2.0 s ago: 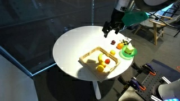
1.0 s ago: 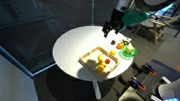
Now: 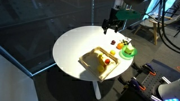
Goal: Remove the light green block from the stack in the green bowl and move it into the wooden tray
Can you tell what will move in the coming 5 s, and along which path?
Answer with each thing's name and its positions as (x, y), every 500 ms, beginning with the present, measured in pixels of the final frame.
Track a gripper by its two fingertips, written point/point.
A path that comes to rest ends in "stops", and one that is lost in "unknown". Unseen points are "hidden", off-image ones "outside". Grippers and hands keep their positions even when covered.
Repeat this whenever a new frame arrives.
gripper: (116, 33)/(106, 34) (123, 34)/(113, 35) (130, 32)/(120, 33) (129, 35)/(119, 36) (129, 36)/(119, 36) (130, 36)/(121, 37) (134, 39)/(126, 40) (134, 42)/(126, 43) (135, 46)/(127, 47) (136, 46)/(128, 48) (135, 46)/(128, 48)

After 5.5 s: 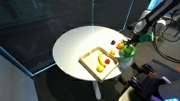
light green block: (129, 50) (129, 50) (130, 49) (130, 48) (129, 45) (124, 42) (117, 40) (110, 41) (107, 42) stops
gripper: (134, 46)/(127, 48) (134, 47)/(127, 49) (132, 48)/(128, 49) (132, 47)/(128, 48) (132, 44)/(127, 44) (127, 41)/(122, 41) (119, 38)/(115, 39) (112, 39)/(108, 40) (109, 40)/(105, 42) (108, 39)/(104, 41) (108, 39)/(104, 41)

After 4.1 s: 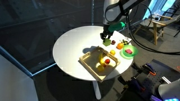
light green block: (107, 42) (107, 42) (106, 42) (103, 44) (100, 49) (97, 53) (94, 58) stops
gripper: (109, 40)/(105, 42) (108, 39)/(104, 41) (108, 39)/(104, 41) (106, 41)/(102, 44) (100, 47)/(97, 49) (97, 53)/(94, 56) (95, 55)/(92, 58) (96, 54)/(91, 59) (97, 53)/(92, 58) (100, 52)/(94, 57) (105, 48)/(98, 52)

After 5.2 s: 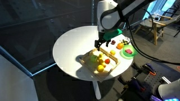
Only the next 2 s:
gripper: (107, 47)/(99, 50) (109, 41)/(102, 45) (111, 39)/(103, 43) (114, 40)/(106, 44) (116, 39)/(108, 44)

